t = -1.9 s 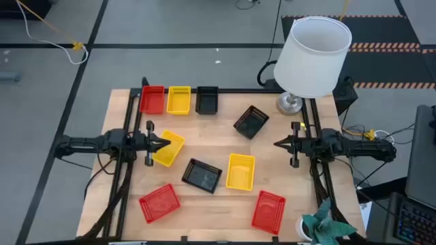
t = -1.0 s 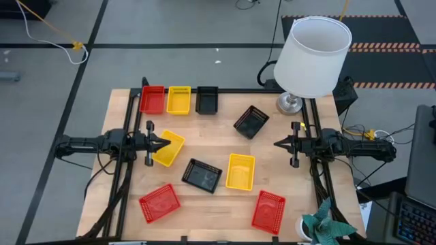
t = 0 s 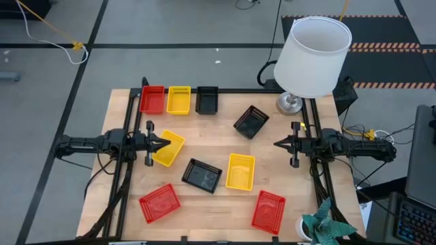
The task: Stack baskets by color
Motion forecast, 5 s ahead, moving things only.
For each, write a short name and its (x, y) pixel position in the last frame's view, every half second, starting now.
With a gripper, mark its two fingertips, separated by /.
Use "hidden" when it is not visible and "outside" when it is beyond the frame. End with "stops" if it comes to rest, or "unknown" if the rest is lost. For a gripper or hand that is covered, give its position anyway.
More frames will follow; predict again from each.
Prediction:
robot's left gripper: (171, 142)/(171, 144) (171, 142)/(171, 144) (171, 142)/(171, 144) (171, 142)/(171, 143) (170, 142)/(170, 143) (164, 142)/(164, 142) (160, 135)/(160, 135) (163, 133)/(163, 133) (164, 133)/(164, 134) (167, 134)/(167, 134) (169, 135)/(169, 135)
robot's right gripper: (274, 144)/(274, 144) (274, 144)/(274, 144) (274, 144)/(274, 144) (274, 144)/(274, 144) (274, 144)/(274, 144) (274, 144)/(274, 144) (274, 144)/(274, 144) (274, 144)/(274, 144) (278, 140)/(278, 140) (276, 130)/(276, 130) (270, 126)/(270, 126)

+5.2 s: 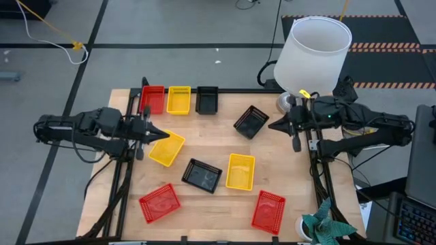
robot's left gripper: (172, 136)/(172, 137) (187, 144)/(186, 145) (185, 142)/(185, 142) (180, 152)/(180, 153) (173, 176)/(172, 181) (165, 204)/(165, 211) (161, 219)/(163, 225) (161, 213)/(164, 221) (161, 209)/(165, 220) (164, 211)/(167, 218) (164, 215)/(165, 215)
robot's right gripper: (268, 126)/(268, 126) (264, 127)/(264, 127) (253, 135)/(253, 135) (255, 149)/(255, 149) (253, 152)/(253, 152) (250, 153)/(250, 153) stops

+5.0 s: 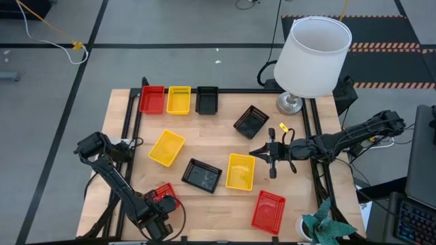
red plastic basket: (159, 202) (159, 203) (159, 195) (163, 178) (166, 154) (168, 128) (163, 115) (156, 105) (149, 95) stops
robot's left gripper: (164, 215)/(165, 215) (164, 216)/(164, 216) (161, 209)/(161, 210) (163, 192)/(163, 192) (168, 166)/(168, 167) (169, 139)/(169, 140) (168, 114)/(168, 115) (156, 93)/(157, 93) (153, 90)/(154, 90) (159, 93)/(160, 93) (159, 94)/(160, 94)

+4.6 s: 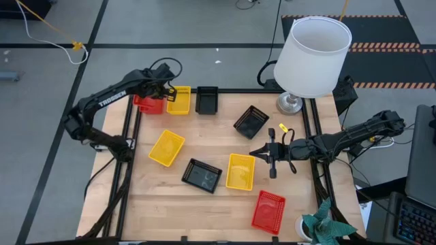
robot's left gripper: (158, 93)/(159, 93) (160, 94)/(161, 94) (161, 94)/(161, 94) (160, 94)/(160, 94) (158, 94)/(160, 94) (155, 96)/(157, 96) (157, 97)/(159, 97) (155, 92)/(162, 94) (148, 97)/(154, 99) (159, 127)/(162, 132) (178, 160)/(179, 167)

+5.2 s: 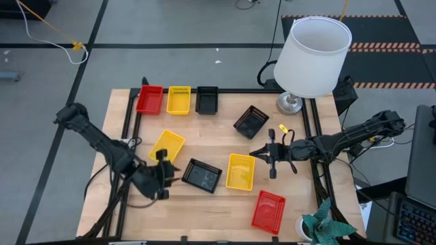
yellow plastic basket: (167, 148) (167, 148) (167, 148) (167, 148) (166, 148) (170, 147) (172, 141) (174, 131) (171, 113) (172, 99) (178, 90)
robot's left gripper: (181, 171)/(181, 179) (168, 164)/(169, 174) (163, 161)/(163, 170) (166, 162)/(166, 169) (170, 164)/(170, 164) (177, 164)/(177, 164) (179, 158)/(179, 159) (180, 148)/(180, 149) (179, 130)/(179, 131) (180, 115)/(180, 116) (185, 107)/(185, 107)

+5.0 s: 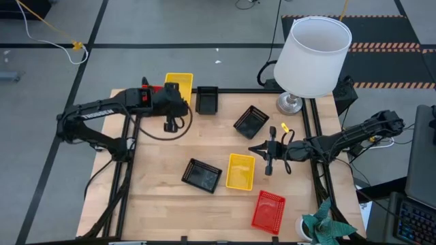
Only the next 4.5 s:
yellow plastic basket: (178, 90) (179, 86) (179, 85) (179, 91) (178, 95) stops
robot's left gripper: (185, 107)/(185, 107) (185, 96)/(185, 97) (187, 97)/(187, 98) (187, 102)/(187, 103) (185, 106)/(185, 107) (183, 102)/(184, 107) (185, 101)/(186, 108) (189, 111)/(191, 118) (196, 123)/(197, 131) (200, 130)/(200, 138)
robot's right gripper: (248, 148)/(248, 148) (249, 148)/(249, 148) (249, 148)/(249, 148) (249, 149)/(249, 149) (249, 149)/(249, 149) (249, 149)/(249, 149) (249, 143)/(249, 143) (247, 131)/(247, 131) (239, 129)/(239, 129) (240, 133)/(241, 132)

